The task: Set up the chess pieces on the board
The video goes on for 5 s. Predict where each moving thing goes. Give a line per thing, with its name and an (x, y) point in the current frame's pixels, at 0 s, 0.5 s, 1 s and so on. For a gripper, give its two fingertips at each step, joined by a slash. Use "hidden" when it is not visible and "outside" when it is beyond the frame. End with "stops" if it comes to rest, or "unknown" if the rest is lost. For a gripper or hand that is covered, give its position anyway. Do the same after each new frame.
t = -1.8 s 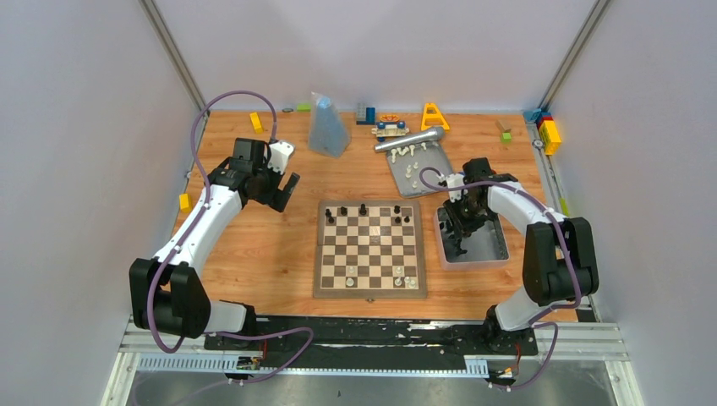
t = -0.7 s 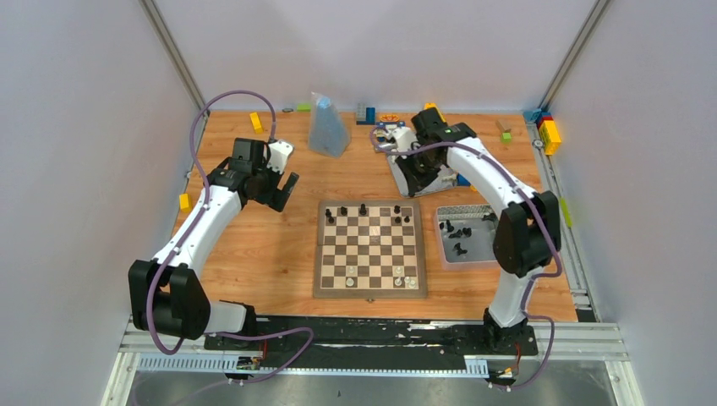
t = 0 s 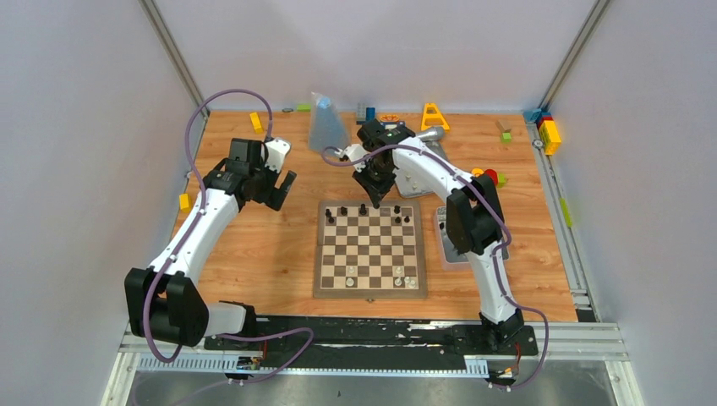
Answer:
black pawn: hidden hidden hidden hidden hidden (467, 233) (467, 233) (467, 233) (467, 233) (458, 231) (431, 225)
robot's right gripper: (378, 202)/(379, 200) (377, 205)/(379, 202) (376, 208)/(378, 205) (375, 209)/(377, 206) (373, 212)/(380, 202) (392, 208)/(402, 196) (462, 225)/(473, 221) (467, 229)/(476, 226) (468, 230)/(473, 228) (471, 225)/(472, 224) (433, 191)/(435, 190)

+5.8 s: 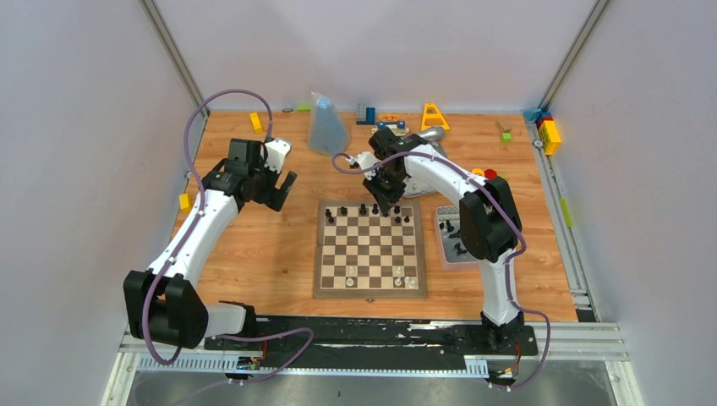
black pawn: (457, 246) (457, 246) (457, 246) (457, 246) (457, 246) (457, 246) (457, 246) (457, 246) (442, 226) (400, 210) (372, 216)
robot's right gripper: (385, 212)/(386, 210) (385, 218)/(386, 216) (385, 218)/(386, 216) (382, 222)/(389, 214) (421, 204)/(434, 193) (459, 234)/(471, 227) (453, 242)/(461, 238) (455, 244)/(459, 242) (453, 224)/(454, 224) (390, 203)/(391, 202) (373, 215)/(374, 214)

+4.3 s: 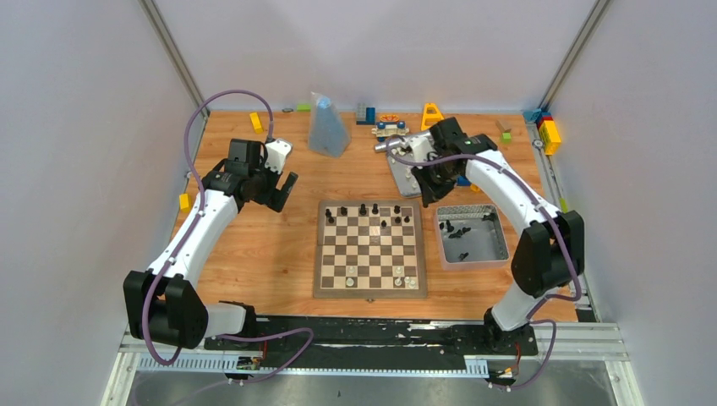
black pawn: (426, 205) (371, 215) (373, 218) stops
black pawn: (463, 256) hidden hidden hidden hidden hidden hidden hidden hidden (470, 240) (470, 240)
robot's right gripper: (425, 203)/(426, 202) (372, 212)/(373, 211) (373, 215)/(374, 214) (374, 219)/(375, 218) (373, 222)/(378, 216) (379, 225)/(385, 217) (382, 224)/(386, 220) (385, 221)/(387, 219) (386, 221)/(388, 218) (391, 218)/(400, 208) (458, 225)/(471, 220)

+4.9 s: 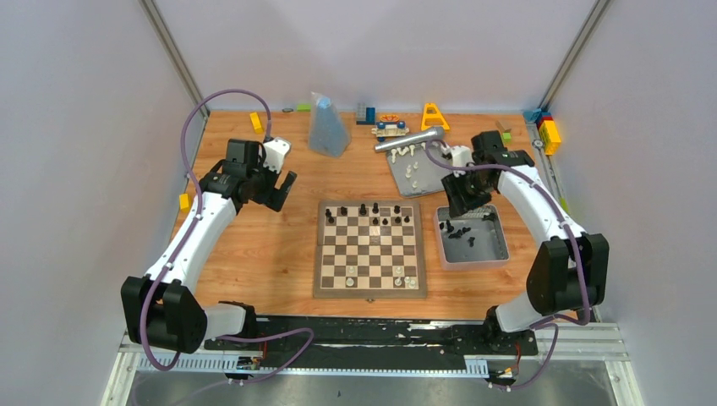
black bishop: (455, 234) (455, 234) (455, 234) (455, 234) (455, 234) (454, 232) (452, 227) (439, 212) (421, 197) stops
robot's left gripper: (254, 185)/(282, 199) (255, 185)/(283, 200) (255, 185)/(283, 200) (255, 185)/(283, 200) (255, 186)/(283, 200) (257, 186)/(284, 201) (282, 182)/(305, 199) (364, 175)/(378, 198) (404, 175)/(416, 191) (413, 188)/(422, 196) (416, 190)/(423, 196)
robot's right gripper: (451, 215)/(463, 209) (470, 228)/(481, 223) (468, 242)/(479, 238) (460, 234)/(469, 230) (457, 232)/(462, 230) (458, 231)/(460, 230) (462, 229)/(464, 228) (444, 209)/(445, 209) (429, 197)/(431, 197) stops

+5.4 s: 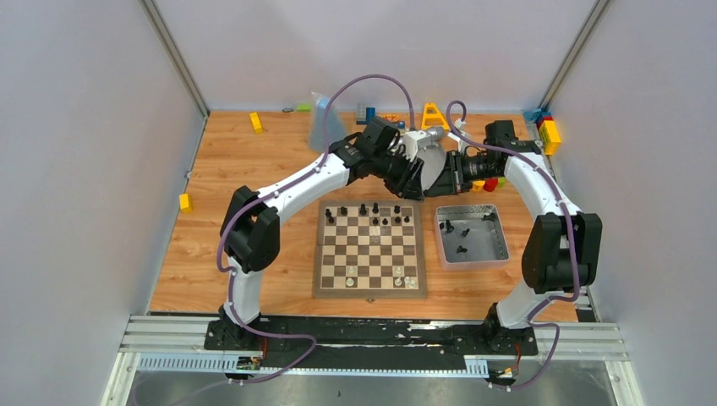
black bishop: (422, 196) (413, 195) (403, 194) (393, 192) (383, 200) (382, 202) (382, 202) (364, 196) (345, 196) (349, 203) (352, 208)
black pawn: (465, 232) (471, 231) (476, 229) (481, 227) stops
robot's left gripper: (419, 195)/(425, 200) (421, 197)/(424, 200) (422, 198)/(422, 199) (394, 197)/(394, 198) (382, 201)/(382, 202) (381, 203)/(381, 204) (382, 205)/(383, 206) (360, 194)/(361, 195) (343, 197)/(344, 198) (348, 207)/(349, 208) (349, 211)/(350, 212)
robot's right gripper: (428, 194)/(429, 194) (428, 194)/(429, 194) (428, 193)/(430, 194) (449, 191)/(456, 191) (454, 202)/(460, 202) (455, 204)/(461, 204) stops

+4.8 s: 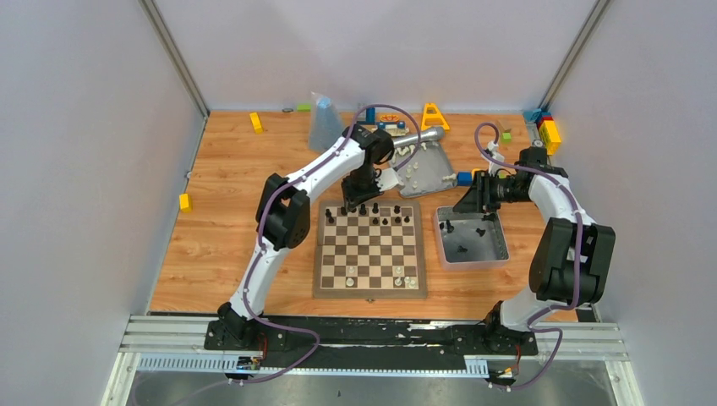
robot's left gripper: (349, 210)/(350, 211) (349, 212)/(350, 213) (350, 211)/(350, 213) (350, 207)/(351, 212) (351, 209)/(352, 211) (352, 210)/(352, 211) (353, 210)/(354, 211) (353, 208)/(354, 210) (353, 207)/(354, 210) (352, 207)/(354, 212) (353, 190)/(358, 202)
robot's right gripper: (454, 209)/(459, 209) (454, 210)/(459, 210) (455, 210)/(459, 210) (455, 210)/(459, 210) (454, 210)/(459, 211) (454, 211)/(459, 211) (454, 211)/(459, 211) (454, 212)/(459, 212) (454, 212)/(458, 213) (454, 213)/(458, 213) (460, 222)/(467, 222)

